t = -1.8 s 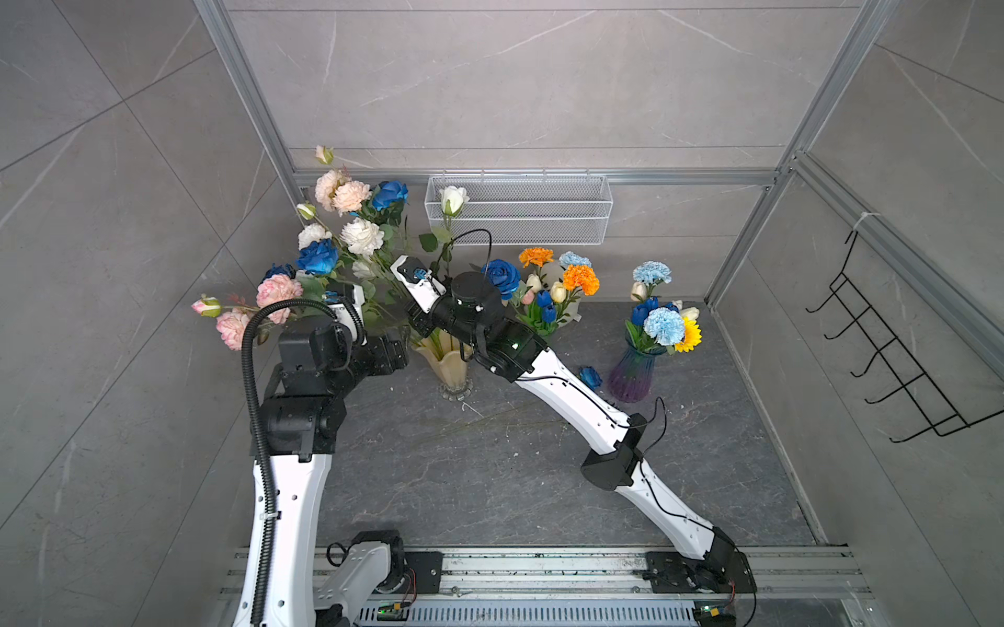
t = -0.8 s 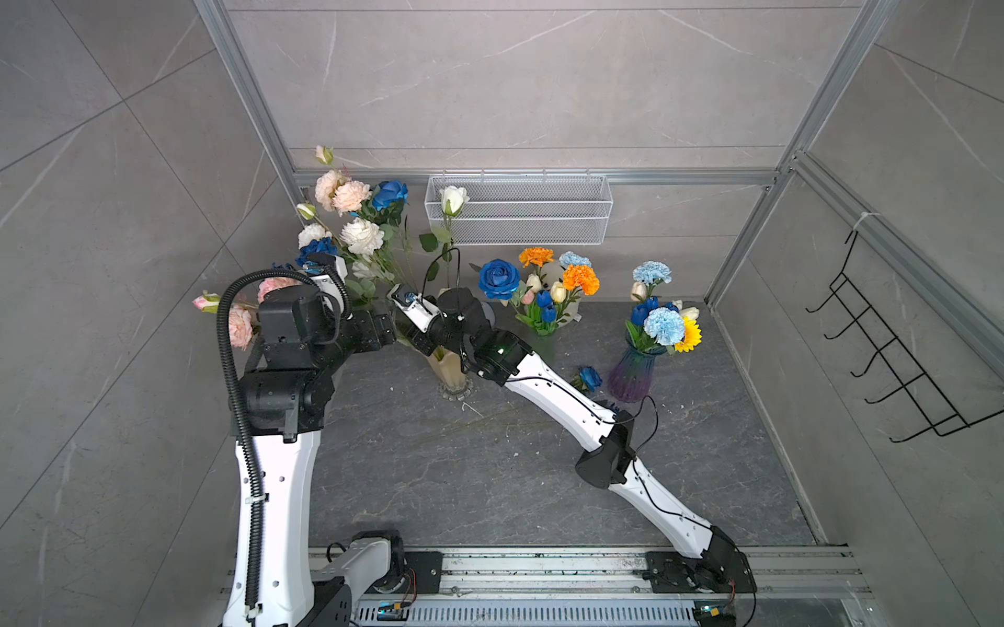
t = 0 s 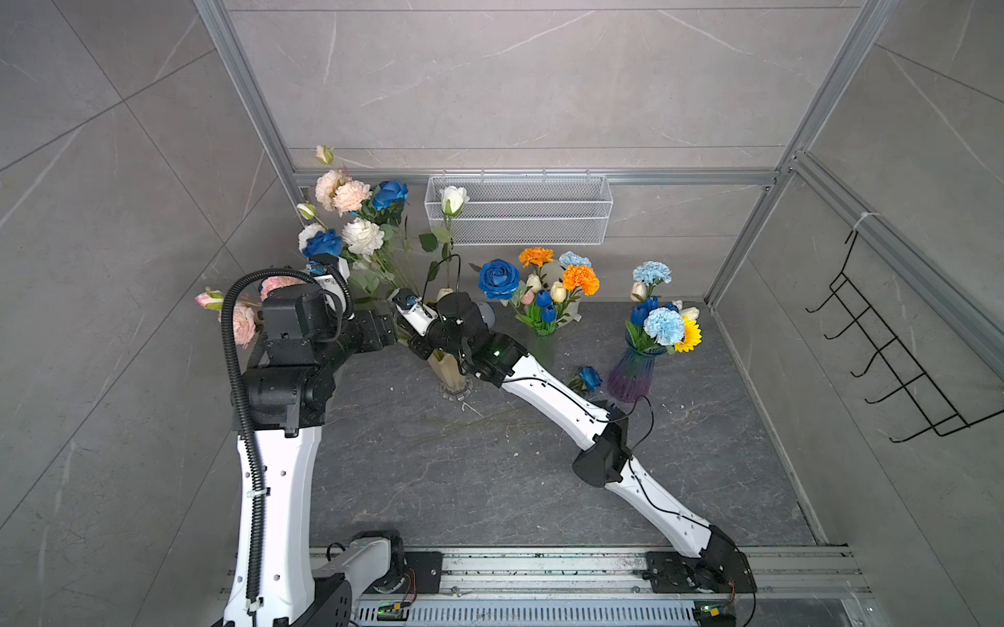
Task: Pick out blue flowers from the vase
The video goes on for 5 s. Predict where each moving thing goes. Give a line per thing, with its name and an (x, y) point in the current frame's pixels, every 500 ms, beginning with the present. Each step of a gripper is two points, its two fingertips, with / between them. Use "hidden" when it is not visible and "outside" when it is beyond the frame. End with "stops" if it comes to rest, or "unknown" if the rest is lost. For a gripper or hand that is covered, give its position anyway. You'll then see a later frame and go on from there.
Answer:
blue rose with long stem: (353, 277) (355, 274) (357, 265) (358, 259) (350, 247) (345, 231) (291, 231) (354, 276) (510, 360) (553, 410) (555, 417)
robot's left gripper: (352, 314)/(395, 308) (354, 315)/(397, 309) (362, 310)/(402, 304) (360, 289)/(394, 283) (362, 276)/(388, 271) (387, 253)/(387, 253) (350, 257)/(351, 257) (373, 305)/(374, 305) (490, 366)/(491, 366) (529, 411)/(529, 412) (535, 412)/(535, 413)
robot's right gripper: (396, 320)/(397, 318) (397, 318)/(398, 317) (399, 305)/(400, 304) (399, 310)/(400, 309) (395, 304)/(397, 302) (392, 296)/(399, 287) (390, 303)/(427, 245) (606, 198)/(686, 161) (586, 226)/(657, 193) (605, 234)/(676, 203) (577, 253)/(639, 220)

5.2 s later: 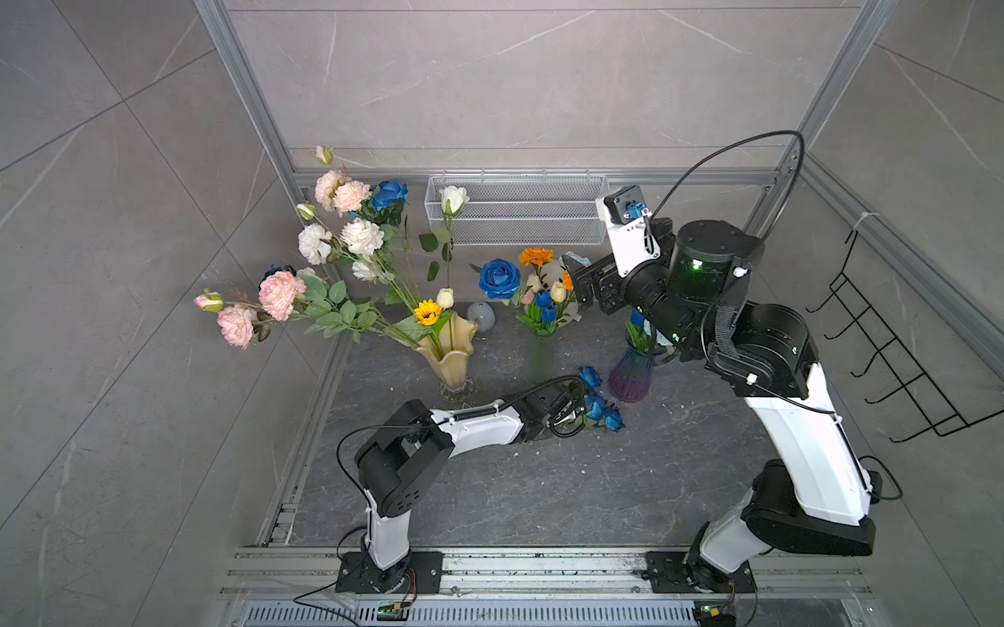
blue rose with long stem: (555, 415) (551, 427) (546, 439) stops
blue rose with long stem: (326, 301) (326, 301) (326, 301) (326, 301) (326, 301) (326, 301) (322, 309) (314, 326) (314, 322) (317, 310) (317, 311)
pink peony stem: (303, 310) (303, 310) (303, 310) (303, 310) (303, 310) (305, 306) (331, 281) (378, 240) (391, 235) stops
robot's left gripper: (536, 410)/(537, 414) (525, 397)/(534, 426) (479, 349)/(510, 376) (392, 383)/(439, 393) (328, 378)/(382, 367) (329, 346)/(371, 327) (347, 291)/(383, 278) (407, 250)/(445, 247) (408, 231)/(449, 230) (393, 243)/(435, 241) (393, 243)/(434, 241)
robot's right gripper: (564, 257)/(622, 224) (546, 255)/(600, 219) (526, 253)/(579, 213) (520, 259)/(572, 218) (516, 261)/(566, 217) (515, 266)/(564, 223) (511, 265)/(561, 221) (501, 271)/(547, 226) (472, 312)/(506, 259) (422, 374)/(438, 327) (399, 343)/(425, 303)

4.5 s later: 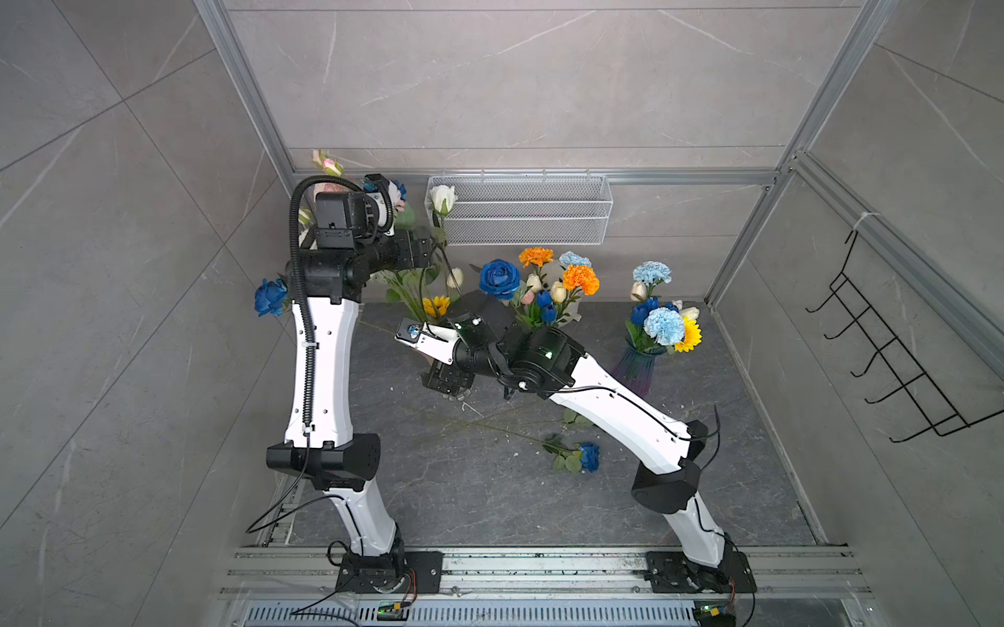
pink peony stem: (380, 237) (386, 236) (393, 235) (400, 234) stops
robot's left gripper: (394, 242)/(436, 241) (393, 243)/(434, 241) (392, 256)/(433, 254) (366, 275)/(415, 274) (371, 346)/(416, 338) (358, 355)/(391, 329) (355, 329)/(374, 311) (359, 302)/(359, 302) (341, 282)/(359, 274) (361, 342)/(383, 319) (356, 325)/(375, 306)
robot's right gripper: (423, 372)/(439, 325) (399, 346)/(423, 305) (402, 311)/(434, 279) (422, 288)/(457, 263) (417, 290)/(451, 265) (413, 294)/(447, 267) (411, 297)/(443, 269) (406, 311)/(434, 280) (406, 298)/(437, 266) (401, 319)/(430, 284) (405, 325)/(435, 286)

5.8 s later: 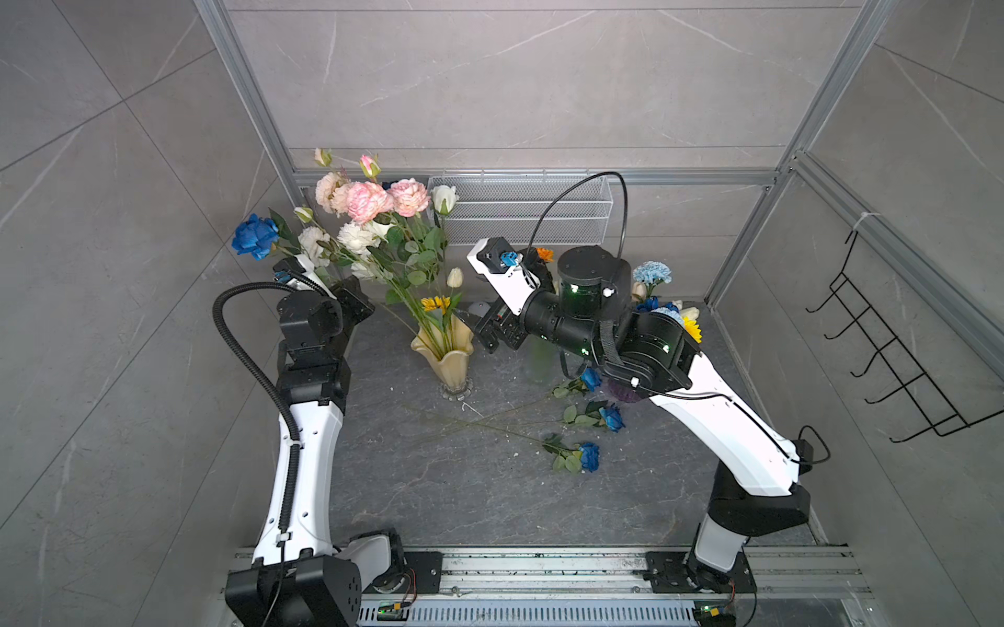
blue rose with long stem: (301, 263) (308, 274) (316, 284) (373, 321) (480, 378) (541, 409) (558, 414) (559, 419) (556, 423) (553, 427) (551, 429)
robot's left gripper: (354, 280)/(355, 279) (308, 224)/(310, 224) (326, 294)/(327, 294) (389, 356)/(390, 357) (469, 408)/(470, 408) (509, 417)/(509, 417) (536, 415)/(536, 415) (543, 409)/(547, 426) (510, 370)/(530, 395) (402, 350)/(438, 349) (409, 319)/(442, 310)
robot's right gripper: (454, 310)/(492, 261) (515, 275)/(567, 228) (557, 260)/(615, 219) (576, 259)/(635, 224) (572, 264)/(629, 231) (583, 262)/(642, 231) (590, 260)/(650, 229) (589, 262)/(648, 231) (567, 251)/(623, 218) (489, 260)/(533, 222) (474, 257)/(516, 221)

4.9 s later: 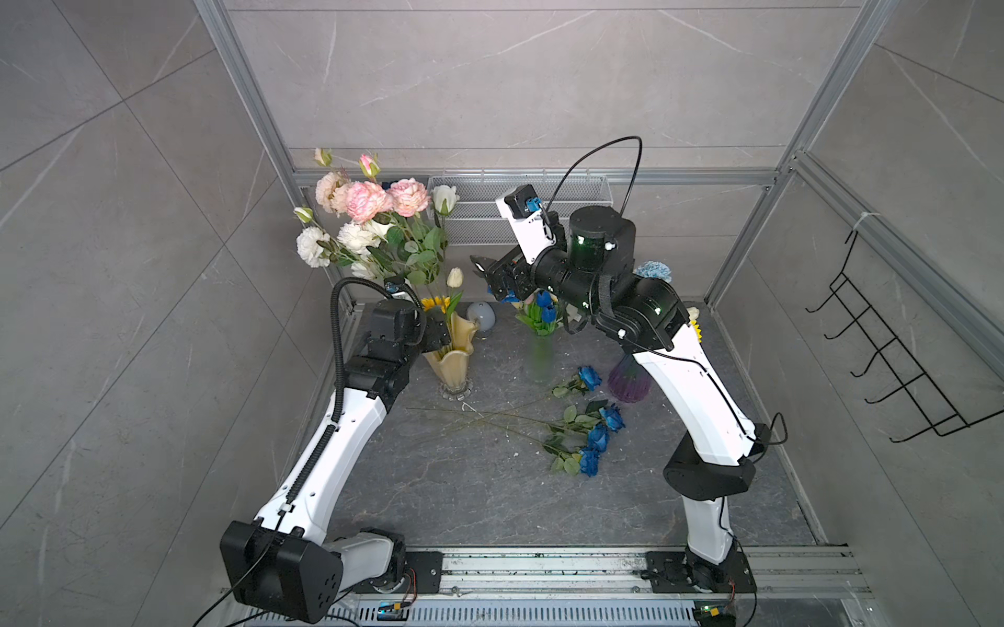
pink peony stem: (402, 232) (405, 229) (406, 228) (391, 232) (378, 239) (356, 256) (331, 273) (314, 284) (305, 290) stops
robot's left gripper: (408, 324)/(442, 317) (413, 296)/(446, 287) (431, 278)/(462, 276) (407, 285)/(431, 280) (424, 285)/(427, 285) (402, 309)/(404, 308) (378, 332)/(406, 321) (378, 328)/(408, 318) (370, 330)/(402, 321) (331, 342)/(369, 330) (344, 372)/(383, 360)
robot's right gripper: (473, 258)/(515, 223) (487, 250)/(530, 217) (496, 255)/(537, 224) (503, 256)/(545, 224) (507, 256)/(549, 224) (495, 255)/(534, 220) (455, 254)/(488, 216) (401, 286)/(434, 235) (415, 335)/(440, 277) (392, 363)/(412, 321) (395, 333)/(422, 305)

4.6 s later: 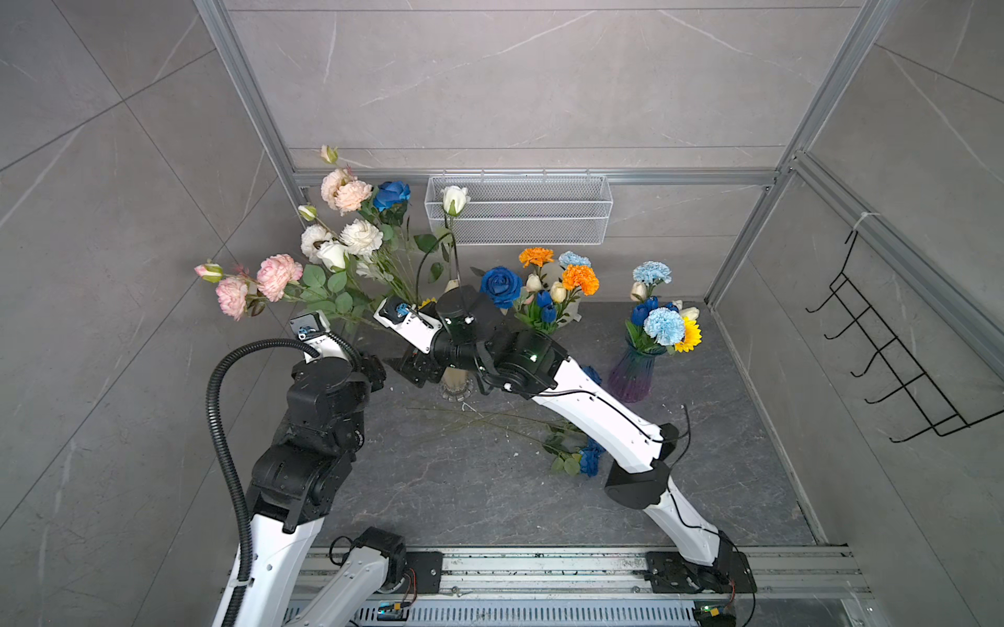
robot's left gripper: (327, 349)/(366, 337) (350, 375)/(388, 362) (366, 371)/(399, 357) (359, 368)/(390, 352) (362, 362)/(393, 347) stops
robot's right gripper: (386, 360)/(408, 320) (400, 319)/(428, 292) (405, 294)/(427, 276) (405, 302)/(424, 287) (414, 286)/(429, 275) (410, 296)/(422, 286) (413, 291)/(419, 285) (413, 293)/(419, 288) stops

